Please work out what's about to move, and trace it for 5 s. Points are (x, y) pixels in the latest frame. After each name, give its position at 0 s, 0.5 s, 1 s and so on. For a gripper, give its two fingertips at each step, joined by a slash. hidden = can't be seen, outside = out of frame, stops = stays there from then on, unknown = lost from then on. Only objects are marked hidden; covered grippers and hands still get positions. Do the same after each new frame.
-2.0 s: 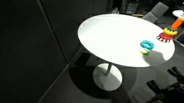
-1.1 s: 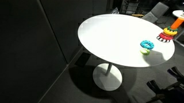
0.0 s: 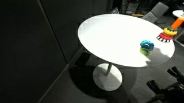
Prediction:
gripper: outside outside/(181, 26) (183, 27)/(169, 28) (183, 26)/(169, 27) (176, 30)/(162, 31) (167, 37)/(154, 39) (161, 44)/(149, 45) (156, 48)/(144, 48) (153, 49)/(142, 50) (151, 50)/(140, 50) (150, 51)/(139, 52)

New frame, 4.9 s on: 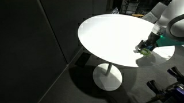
light green ring: (145, 52) (144, 52) (146, 48) (151, 39) (162, 32) (174, 26) (179, 21) (183, 17) (183, 17) (183, 18) (182, 18)
gripper: (150, 51)/(139, 51) (148, 52)/(139, 52) (149, 49)/(140, 49) (154, 39)/(145, 39) (166, 32)/(156, 32) (179, 26)/(168, 26) outside/(177, 21) outside/(181, 17) outside/(180, 17) outside/(179, 18) outside/(178, 18)

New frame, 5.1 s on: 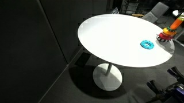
light green ring: (182, 18) (181, 18) (179, 21) (177, 23) (174, 27) (173, 28) (172, 28) (172, 28) (171, 28) (169, 28) (166, 28)
ring stacking toy with orange post: (169, 31) (169, 31) (169, 31) (169, 32) (170, 31) (170, 31) (169, 32) (169, 32) (168, 31) (166, 31) (164, 32)
gripper: outside/(177, 18) outside/(177, 17) outside/(174, 19) (182, 24)/(172, 22) (183, 26)/(170, 23) outside/(170, 22) outside/(172, 20) outside/(172, 20) (180, 23)/(173, 22) (177, 23)/(171, 22) (173, 23)/(167, 22)

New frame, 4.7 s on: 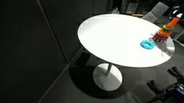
light green ring: (168, 28) (165, 29) (162, 29) (159, 30) (156, 31) (155, 32) stops
blue ring: (147, 45) (147, 45) (146, 45) (144, 46) (142, 47) stops
ring stacking toy with orange post: (165, 31) (162, 32) (160, 33) (157, 33) (154, 34) stops
gripper: (176, 23)/(169, 22) (172, 24)/(165, 23) (169, 25)/(163, 24) (167, 25)/(161, 24) (162, 26)/(156, 26) (162, 27)/(156, 26) (169, 26)/(156, 25) (171, 27)/(158, 27) (169, 28)/(157, 29) (167, 29)/(156, 30) (166, 30)/(155, 32)

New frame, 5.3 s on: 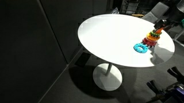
light green ring: (156, 33) (156, 33) (156, 32) (156, 32) (157, 29) (159, 24) (163, 20) (166, 17) (170, 21) (173, 26) (176, 31)
gripper: (165, 31)/(154, 32) (163, 31)/(152, 33) (162, 32)/(152, 33) (161, 32)/(153, 33) (162, 29)/(153, 30) (164, 25)/(155, 25) (168, 19)/(158, 20) (172, 17)/(162, 18) (179, 20)/(168, 20) outside/(173, 25) (183, 33)/(172, 33)

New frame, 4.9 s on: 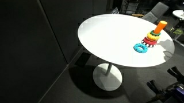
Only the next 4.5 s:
light green ring: (176, 31) (175, 35) (173, 37) (171, 40) (169, 44) stops
gripper: (183, 32)/(172, 32) (181, 36)/(170, 36) (177, 38)/(167, 37) (178, 38)/(167, 39) (177, 38)/(164, 39) (173, 35)/(161, 35) (174, 33)/(161, 33) (175, 33)/(163, 33) (175, 31)/(163, 32) (172, 32)/(161, 33)

